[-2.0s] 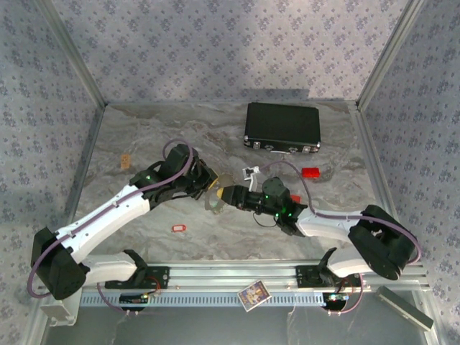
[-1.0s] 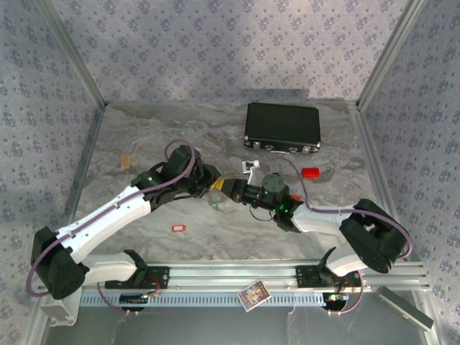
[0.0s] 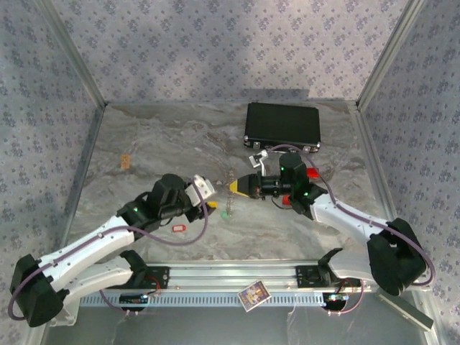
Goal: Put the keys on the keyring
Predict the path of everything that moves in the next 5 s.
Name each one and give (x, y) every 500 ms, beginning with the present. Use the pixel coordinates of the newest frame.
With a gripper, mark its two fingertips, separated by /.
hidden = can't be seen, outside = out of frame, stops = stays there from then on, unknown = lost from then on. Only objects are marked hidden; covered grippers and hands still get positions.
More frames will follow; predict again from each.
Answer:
metal keyring plate with small rings: (230, 193) (233, 202) (233, 201) (234, 201) (231, 202) (229, 200) (236, 202) (239, 204) (236, 204) (235, 206) (232, 209)
key with green tag: (225, 215) (236, 230) (238, 230) (241, 230) (238, 222) hidden hidden (256, 219) hidden hidden (221, 213)
robot's left gripper: (207, 189)/(215, 202) (220, 179)/(226, 194) (223, 179)/(230, 200) (217, 174)/(226, 191) (212, 163)/(223, 178) (208, 184)/(212, 190) (205, 174)/(210, 182) (213, 170)/(216, 177) (227, 173)/(228, 179) (233, 188)/(233, 196) (233, 191)/(233, 196)
robot's right gripper: (230, 187)/(231, 187) (234, 194)/(234, 194) (234, 193)/(234, 193) (235, 195)/(235, 195) (233, 196)/(233, 196) (234, 191)/(234, 191) (237, 186)/(237, 186) (241, 194)/(241, 194) (242, 191)/(242, 191) (241, 191)/(241, 191) (237, 195)/(237, 195)

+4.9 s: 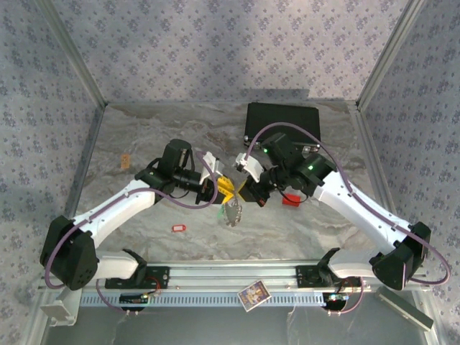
metal keyring plate with small rings: (232, 210) (231, 208) (231, 195) (225, 187) (219, 191) (218, 199) (218, 198) (219, 198) (219, 198) (221, 200) (225, 203)
key with green tag: (221, 213) hidden hidden hidden hidden (219, 223) (218, 220) (221, 221) (219, 218) (219, 221) (226, 226)
robot's left gripper: (233, 190)/(233, 196) (233, 194)/(233, 195) (232, 187)/(232, 187) (227, 170)/(227, 170) (220, 178)/(220, 178) (221, 184)/(221, 184) (220, 185)/(220, 185) (220, 186)/(220, 186) (209, 182)/(221, 167) (200, 168)/(210, 176) (217, 183)/(219, 193)
robot's right gripper: (238, 195)/(238, 194) (235, 194)/(235, 194) (247, 185)/(252, 178) (224, 210)/(225, 205) (219, 187)/(221, 184) (222, 190)/(225, 183) (221, 191)/(224, 184) (219, 189)/(222, 184) (224, 187)/(224, 187) (226, 190)/(227, 190) (229, 194)/(229, 193)

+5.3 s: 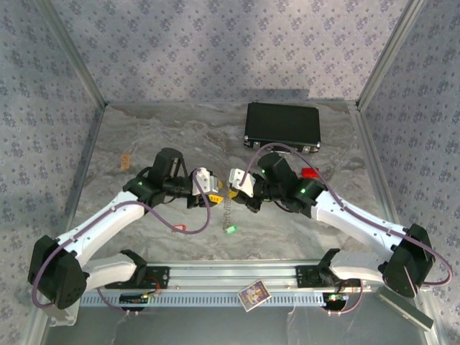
metal keyring plate with small rings: (227, 205) (228, 206) (228, 207) (228, 208) (229, 207) (229, 206) (227, 207) (224, 203) (204, 185) (179, 174) (169, 172)
key with green tag: (231, 229) (234, 230) (236, 233) (235, 239) (231, 239) (232, 238) (233, 239) (231, 232) (213, 201) (191, 186) (178, 188)
robot's left gripper: (222, 188)/(222, 198) (225, 195)/(225, 195) (226, 197)/(226, 197) (227, 196)/(227, 196) (227, 196)/(227, 196) (227, 197)/(227, 197) (227, 197)/(227, 197) (225, 192)/(225, 192) (196, 163)/(196, 163) (162, 154)/(163, 154) (152, 155)/(152, 155)
robot's right gripper: (230, 195)/(230, 194) (229, 195)/(229, 195) (235, 204)/(236, 196) (230, 202)/(231, 197) (230, 200)/(231, 195) (230, 199)/(230, 198) (228, 200)/(228, 199) (235, 198)/(237, 189) (223, 222)/(225, 212) (188, 228)/(192, 221) (168, 228)/(175, 222)

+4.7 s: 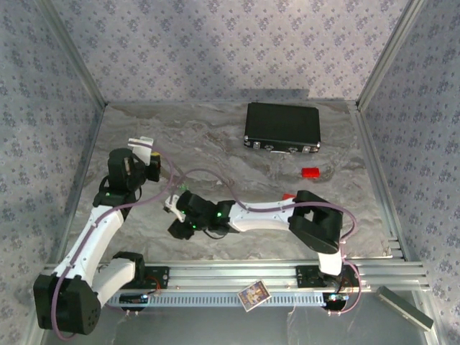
metal keyring plate with small rings: (171, 173) (168, 172) (165, 170) (166, 170) (167, 171) (167, 171) (168, 171) (169, 171) (169, 171) (171, 173) (185, 182)
key with green tag: (183, 188) (175, 188) (167, 188) (169, 185) (175, 183) (177, 185) (178, 185) (178, 185) (177, 185) (182, 188) (206, 202)
robot's left gripper: (157, 154)/(157, 155) (152, 155)/(152, 155) (152, 154)/(152, 154) (153, 155)/(153, 155) (157, 156)/(157, 156) (158, 156)/(158, 156) (158, 156)/(158, 156) (158, 155)/(158, 155) (158, 155)/(158, 155) (160, 155)/(160, 155) (179, 161)/(180, 161)
robot's right gripper: (172, 229)/(176, 224) (169, 228)/(177, 221) (172, 229)/(179, 221) (199, 231)/(203, 225) (209, 223)/(220, 218) (211, 227)/(220, 227) (210, 229)/(216, 229) (208, 228)/(213, 228) (212, 230)/(214, 230) (219, 221)/(219, 221) (246, 191)/(246, 191)

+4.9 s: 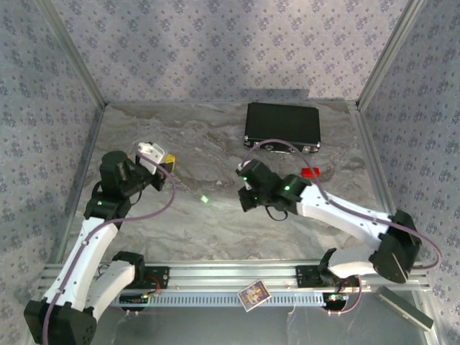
metal keyring plate with small rings: (182, 180) (197, 190) (212, 200) (221, 207) (222, 209) (223, 208) (225, 208) (227, 208) stops
key with green tag: (204, 199) (212, 213) (220, 228) (223, 238) (222, 241) (223, 240) (224, 238) (226, 237) (229, 237) (232, 236) (235, 237)
robot's left gripper: (174, 158)/(174, 158) (202, 180)/(202, 180) (218, 196)/(218, 196) (220, 198)/(220, 198) (221, 199)/(221, 199) (221, 199)/(221, 199) (220, 198)/(220, 198) (224, 196)/(224, 196) (228, 194)/(228, 194) stops
robot's right gripper: (243, 195)/(243, 195) (247, 186)/(247, 185) (236, 192)/(236, 192) (229, 200)/(229, 200) (228, 202)/(228, 202) (227, 200)/(227, 200) (226, 199)/(226, 199) (232, 196)/(236, 187) (229, 196)/(231, 188) (229, 197)/(231, 189) (231, 200)/(232, 192)

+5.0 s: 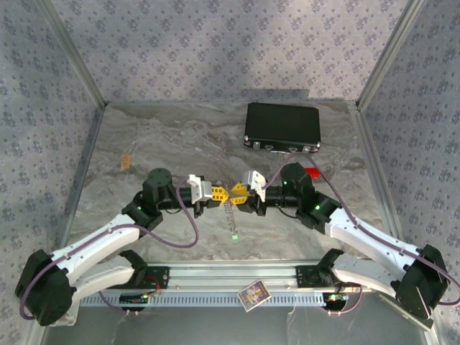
key with green tag: (235, 237) (231, 238) (228, 239) (245, 244) (236, 240) (228, 238) (232, 241) (237, 243) (231, 239) (230, 239) (233, 247)

